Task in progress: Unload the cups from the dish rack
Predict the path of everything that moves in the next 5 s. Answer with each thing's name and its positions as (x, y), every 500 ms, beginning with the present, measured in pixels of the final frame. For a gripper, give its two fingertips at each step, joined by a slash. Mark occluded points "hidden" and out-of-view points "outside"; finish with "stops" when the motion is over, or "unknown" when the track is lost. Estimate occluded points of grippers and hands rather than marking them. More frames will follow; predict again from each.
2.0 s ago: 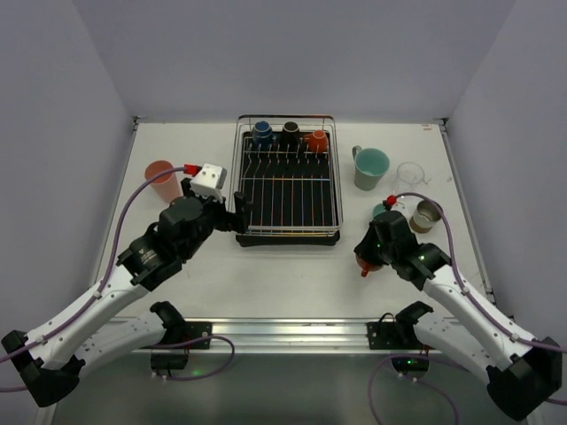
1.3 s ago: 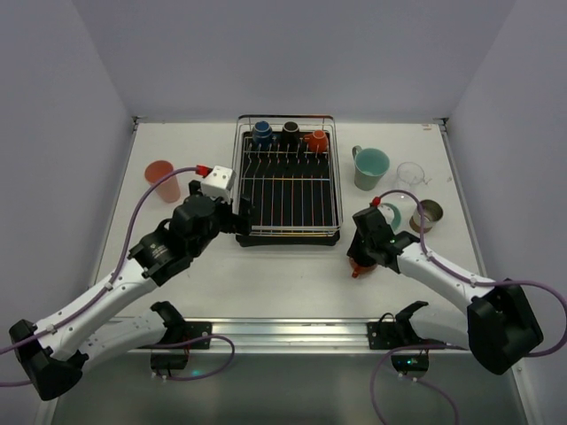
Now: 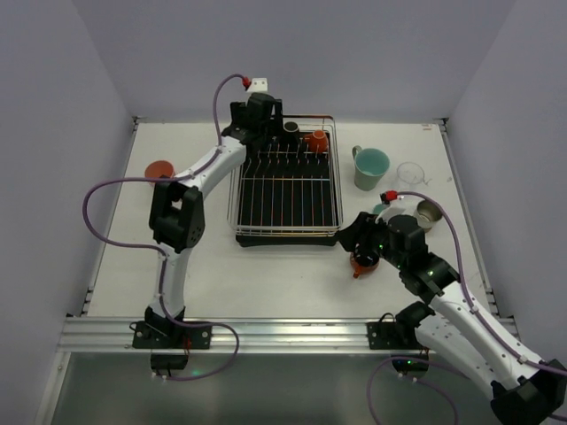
blue mug: hidden hidden hidden (264, 115) (267, 159) (279, 201) (287, 204) (298, 221) (316, 274) (329, 275) (326, 274)
robot's left gripper: (246, 125)/(275, 123) (251, 131)/(277, 130) (254, 131)/(273, 131) (247, 107)/(269, 106) (258, 146)/(274, 153) (280, 190)/(284, 206) (286, 192)/(291, 211) (275, 193)/(287, 219) (219, 184)/(250, 196) (205, 198)/(238, 206) (210, 197)/(243, 204)
robot's right gripper: (336, 234)/(350, 236) (335, 235)/(349, 235) (334, 232)/(347, 232) (322, 218)/(335, 218) (311, 192)/(320, 196) (295, 196)/(293, 204) (292, 201)/(290, 202) (297, 213)/(297, 213) (311, 275)/(314, 275) (322, 277)/(325, 276) (316, 278)/(319, 277)

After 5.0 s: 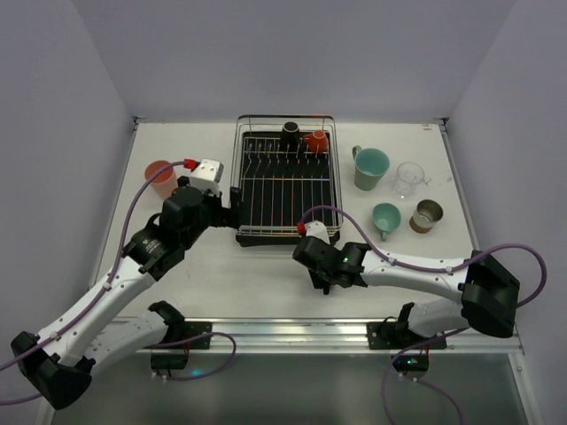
black mug with brown interior: (291, 135) (291, 135) (291, 135) hidden hidden hidden (289, 136) (285, 168) (282, 193) (280, 207) (277, 247)
robot's left gripper: (210, 197)/(243, 204) (236, 182)/(267, 185) (269, 139)/(299, 139) (279, 129)/(306, 130) (284, 125)/(302, 126) (283, 123)/(301, 125) (275, 99)/(295, 99) (268, 153)/(280, 155) (267, 176)/(271, 181) (267, 187)/(269, 192) (213, 166)/(240, 171)
robot's right gripper: (316, 278)/(319, 277) (308, 277)/(326, 270) (318, 253)/(338, 246) (320, 256)/(339, 248) (316, 264)/(333, 256) (313, 263)/(330, 255) (308, 241)/(326, 236) (293, 208)/(305, 206) (289, 205)/(294, 202) (275, 202)/(275, 202) (272, 249)/(273, 248)

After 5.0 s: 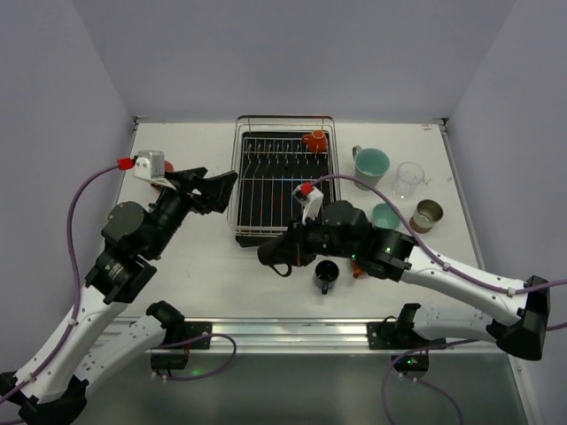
black mug with brown interior: (276, 253) (288, 276) stops
small orange cup with cream interior: (316, 141) (316, 141) (316, 141) (316, 141) (316, 141) (316, 141) (316, 141) hidden (316, 141) (311, 140) (301, 134)
robot's left gripper: (207, 169)/(236, 172) (168, 200)/(203, 198) (165, 202)/(201, 199) (178, 198)/(213, 198) (254, 147)/(284, 148) (315, 122)/(340, 126) (312, 126)/(334, 130) (307, 129)/(331, 132) (306, 127)/(326, 129) (308, 126)/(319, 127) (297, 114)/(309, 115)
robot's right gripper: (271, 254)/(272, 254) (282, 287)/(283, 286) (282, 288)/(283, 287) (272, 287)/(287, 274) (337, 222)/(337, 222) (354, 223)/(354, 223) (354, 230)/(354, 230) (355, 233)/(355, 233) (351, 232)/(351, 232) (350, 228)/(350, 228) (330, 224)/(330, 224)

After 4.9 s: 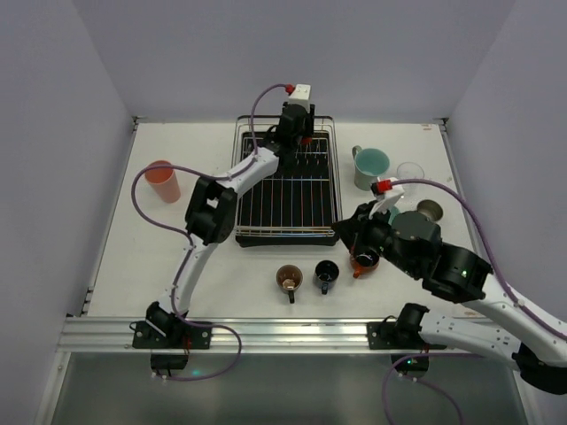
small orange cup with cream interior: (302, 135) (290, 127) (289, 135) (292, 147) (294, 162) (283, 172) hidden hidden hidden (252, 280) (252, 280)
robot's left gripper: (299, 118)/(311, 119) (286, 108)/(298, 109) (282, 117)/(294, 117) (283, 128)/(291, 127) (286, 144)/(292, 143) (273, 147)/(283, 145) (145, 171)/(181, 168) (119, 217)/(153, 207) (125, 220)/(159, 210) (126, 219)/(160, 209) (164, 184)/(198, 183)
robot's right gripper: (333, 224)/(333, 224) (314, 200)/(318, 200) (295, 165)/(307, 169) (296, 170)/(305, 174) (288, 166)/(293, 169) (277, 169)/(278, 169) (249, 264)/(250, 264) (245, 289)/(246, 288) (245, 288)/(246, 287) (231, 287)/(251, 268) (332, 215)/(361, 201)

